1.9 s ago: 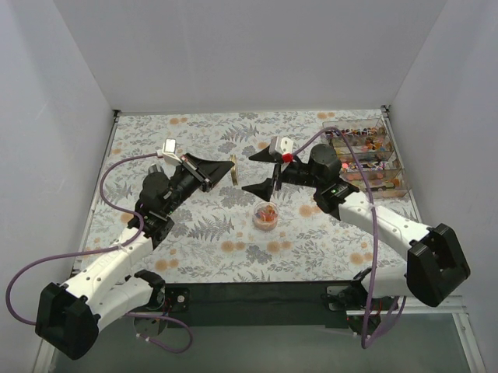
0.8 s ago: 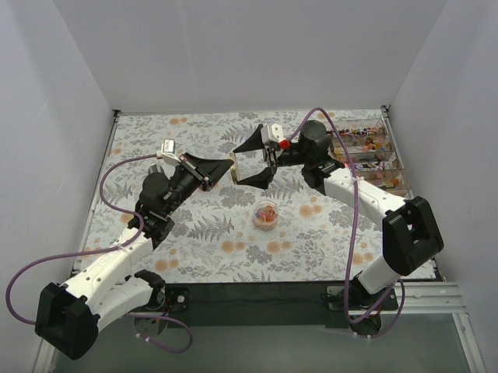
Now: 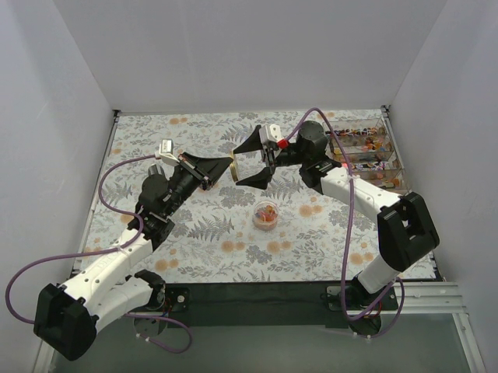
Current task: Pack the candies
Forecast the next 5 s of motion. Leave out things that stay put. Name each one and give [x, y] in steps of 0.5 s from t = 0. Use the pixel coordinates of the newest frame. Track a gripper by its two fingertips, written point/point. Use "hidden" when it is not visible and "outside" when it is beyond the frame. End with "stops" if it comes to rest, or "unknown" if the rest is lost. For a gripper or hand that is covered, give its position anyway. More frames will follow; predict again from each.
gold jar lid: [233, 166] [233, 167] [237, 170] [256, 176] [269, 201] [269, 206] [267, 209] stops
robot's left gripper: [231, 158]/[231, 158] [229, 159]/[229, 158] [224, 165]/[225, 158] [186, 166]/[203, 159] [163, 179]/[186, 175] stops
robot's right gripper: [235, 181]/[231, 153] [234, 180]/[231, 154] [237, 184]/[236, 160] [253, 188]/[262, 169] [265, 214]/[277, 196] [265, 217]/[277, 199] [263, 219]/[274, 201] stops

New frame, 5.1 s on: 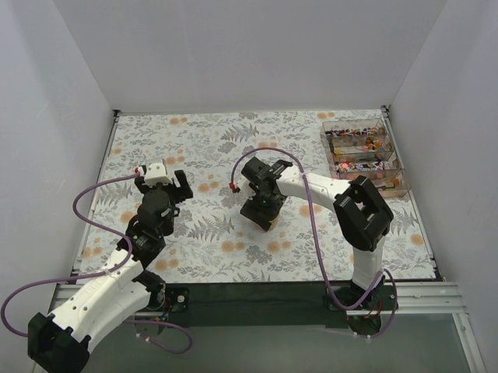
robot's left gripper: [160, 178]/[184, 174] [161, 178]/[184, 174] [163, 178]/[187, 175] [196, 187]/[215, 187] [234, 206]/[249, 208] [245, 202]/[256, 203] [248, 205]/[256, 206] [250, 206]/[257, 207] stops
robot's right gripper: [266, 229]/[277, 209] [269, 232]/[280, 212] [277, 222]/[286, 207] [273, 209]/[280, 200] [279, 201]/[286, 196] [278, 202]/[284, 197] [276, 209]/[282, 204] [275, 207]/[279, 203] [271, 217]/[272, 215] [270, 215]/[272, 214] [266, 206]/[268, 205]

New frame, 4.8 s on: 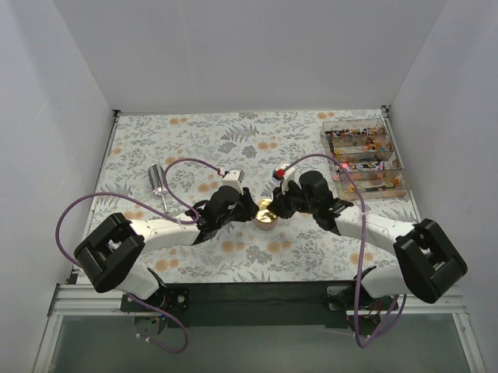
robot's left gripper: [252, 207]/[258, 207] [250, 207]/[257, 207] [246, 207]/[253, 208] [241, 210]/[251, 212] [240, 216]/[257, 231] [247, 219]/[261, 237] [249, 218]/[263, 236] [250, 215]/[266, 232] [253, 212]/[270, 230] [258, 210]/[274, 228] [260, 210]/[274, 227]
robot's right gripper: [267, 206]/[269, 205] [269, 209]/[271, 207] [272, 211]/[273, 210] [272, 217]/[273, 215] [271, 213]/[284, 197] [276, 218]/[289, 204] [271, 215]/[285, 203] [269, 216]/[282, 206] [268, 216]/[280, 205] [263, 212]/[273, 201] [268, 205]/[276, 197]

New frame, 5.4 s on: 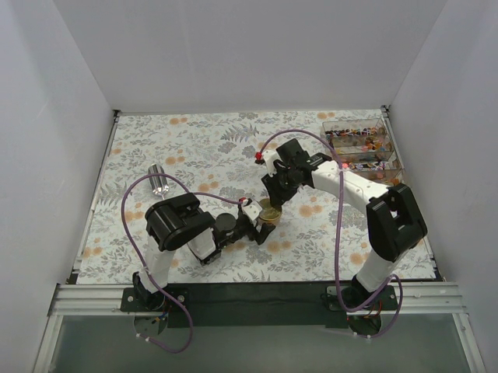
robot's right gripper: [271, 204]/[275, 200] [276, 204]/[278, 203] [282, 221]/[284, 220] [269, 193]/[273, 190] [271, 198]/[271, 197] [279, 215]/[279, 215] [270, 192]/[274, 188] [267, 199]/[269, 197] [278, 208]/[279, 206] [274, 201]/[280, 196] [266, 199]/[269, 196]

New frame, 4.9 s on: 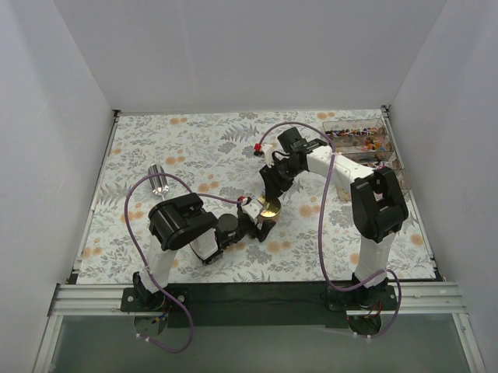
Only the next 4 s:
gold jar lid: [268, 207] [267, 205] [266, 203] [263, 202] [257, 199] [251, 192] [250, 188] stops
clear jar of candies: [268, 211] [267, 210] [266, 208] [263, 207] [257, 204] [251, 197] [250, 194] stops
robot's left gripper: [258, 208]/[273, 223] [258, 207]/[274, 222] [255, 206]/[272, 219] [252, 205]/[269, 218] [248, 205]/[267, 218] [236, 209]/[257, 223] [212, 179]/[239, 185] [148, 185]/[176, 180] [137, 200]/[162, 193]
robot's right gripper: [266, 200]/[270, 196] [273, 203]/[275, 201] [276, 230]/[277, 229] [277, 218]/[286, 213] [263, 210]/[270, 208] [256, 206]/[260, 204] [274, 181]/[289, 176] [341, 179]/[372, 177] [361, 198]/[392, 202]

